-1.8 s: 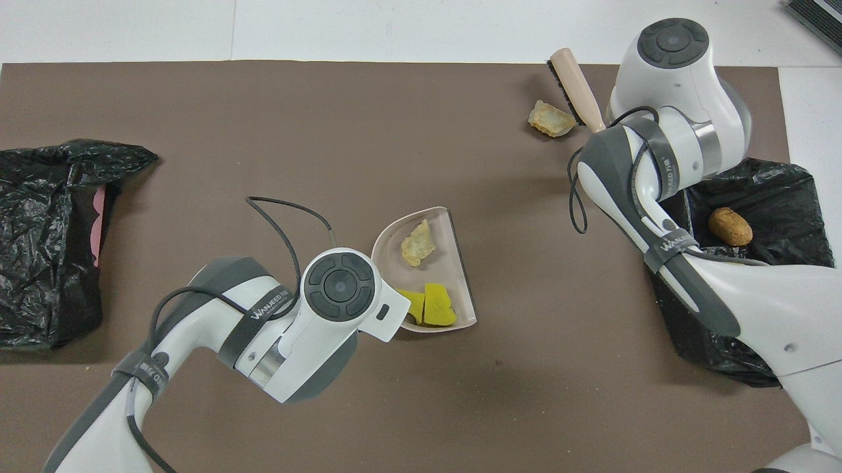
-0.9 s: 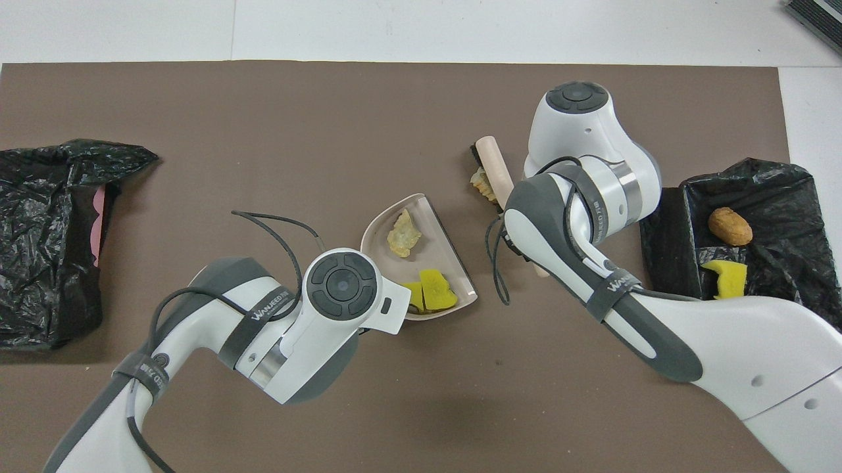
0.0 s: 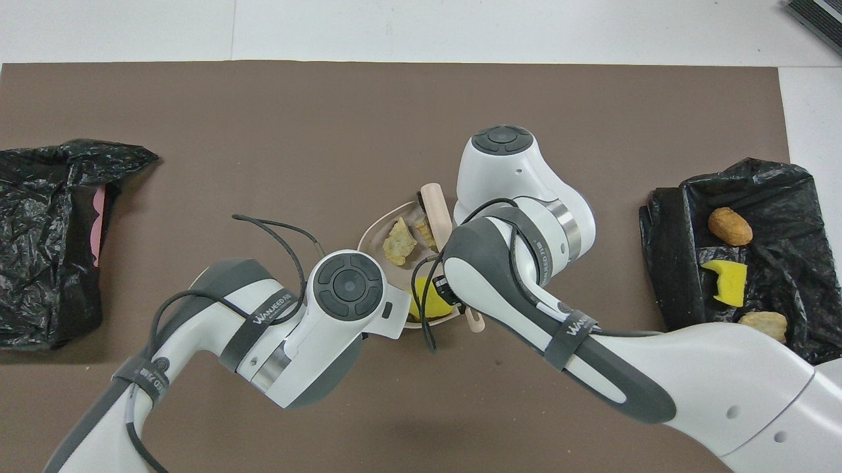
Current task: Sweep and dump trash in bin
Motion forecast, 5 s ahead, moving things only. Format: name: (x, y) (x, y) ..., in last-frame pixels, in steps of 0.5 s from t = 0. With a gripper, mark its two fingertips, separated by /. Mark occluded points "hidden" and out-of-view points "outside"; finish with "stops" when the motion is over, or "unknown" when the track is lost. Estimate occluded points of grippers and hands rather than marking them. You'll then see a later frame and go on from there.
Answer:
beige dustpan: (399, 268) (386, 253) (366, 240) (331, 222) (254, 204) (128, 203) (28, 226) (11, 231) (1, 194) hidden hidden
beige hand brush: (454, 258) (473, 282) hidden (404, 361) (396, 383) (392, 397) stops
tan bread chunk: (425, 231) (422, 240) (406, 229) (369, 213) (294, 196) (174, 195) (45, 216) (14, 222) (10, 231) (40, 249) (42, 244)
pale yellowish bread piece: (399, 242) (377, 240) (358, 226) (321, 207) (248, 186) (132, 181) (9, 197) hidden hidden (1, 198) (20, 225)
yellow and green sponge piece: (426, 301) (410, 286) (388, 273) (345, 256) (264, 242) (137, 243) (9, 269) (0, 281) hidden hidden hidden
robot's left gripper: (347, 305)/(340, 291) (334, 289)/(328, 274) (317, 276)/(311, 261) (269, 250)/(265, 234) (174, 226)/(171, 209) (32, 220)/(32, 201) outside outside outside outside outside
robot's right gripper: (466, 336)/(452, 341) (499, 335)/(484, 339) (464, 359)/(448, 362) (427, 408)/(411, 408) (395, 457)/(380, 457) (401, 462)/(386, 462) (415, 447)/(380, 447) (443, 376)/(392, 365) (511, 299)/(458, 282) (540, 273)/(485, 256) (657, 216)/(593, 196)

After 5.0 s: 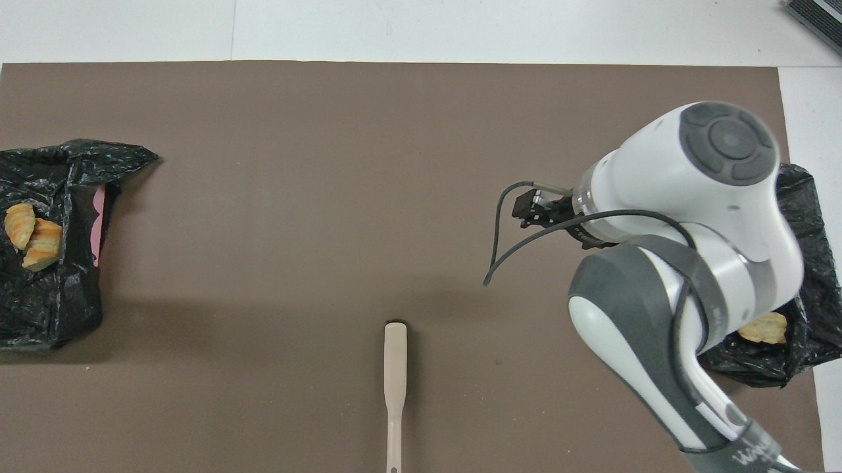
beige dustpan: hidden hidden hidden (164, 223) (286, 216) (370, 214) (393, 219) (400, 221) stops
robot's left gripper: outside outside outside (154, 279)/(137, 265) (284, 280)/(264, 273) (370, 274)/(353, 272) (399, 269)/(383, 269) (408, 273)/(392, 273) (414, 264)/(373, 267) (385, 238)/(334, 245) (305, 205)/(252, 210)
robot's right gripper: (654, 216)/(591, 196) (760, 254)/(678, 231) (820, 274)/(735, 248) (839, 279)/(750, 263) (840, 266)/(754, 250) (833, 258)/(746, 242) stops

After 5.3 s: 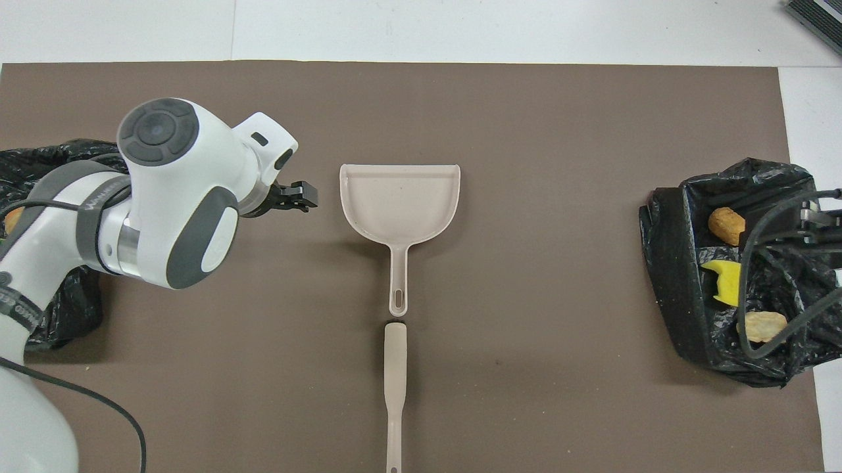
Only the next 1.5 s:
robot's left gripper: (261, 194)/(207, 196) (176, 198)/(116, 195) (163, 208)/(100, 205) (130, 217)/(62, 215)

